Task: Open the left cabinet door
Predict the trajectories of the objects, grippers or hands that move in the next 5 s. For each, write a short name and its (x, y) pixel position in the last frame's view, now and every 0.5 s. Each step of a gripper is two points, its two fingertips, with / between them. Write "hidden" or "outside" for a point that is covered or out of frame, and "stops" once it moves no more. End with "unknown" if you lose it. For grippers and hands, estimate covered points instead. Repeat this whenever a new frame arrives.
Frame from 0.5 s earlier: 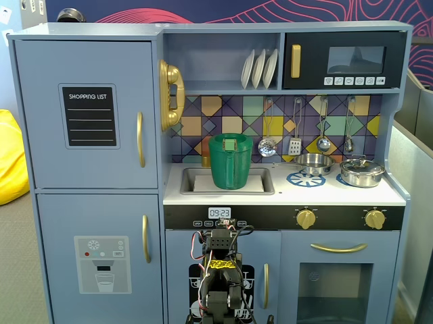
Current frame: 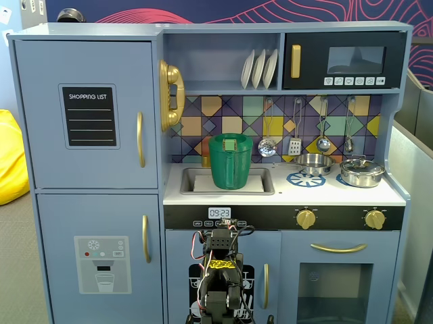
blue cabinet door with shopping list: (89, 113) (89, 113) (89, 113) (89, 113) (89, 115) (87, 116) (82, 120) (83, 120) (79, 122) (66, 127) (60, 129)
gripper: (230, 290)/(225, 290) (200, 250)/(199, 250) (159, 200)/(155, 202) (153, 164)/(147, 166) (149, 143)/(141, 146) (120, 144)/(112, 149) (120, 148)/(112, 153) (155, 151)/(147, 154) (150, 156)/(142, 159) (109, 162)/(104, 167) (145, 167)/(141, 169)

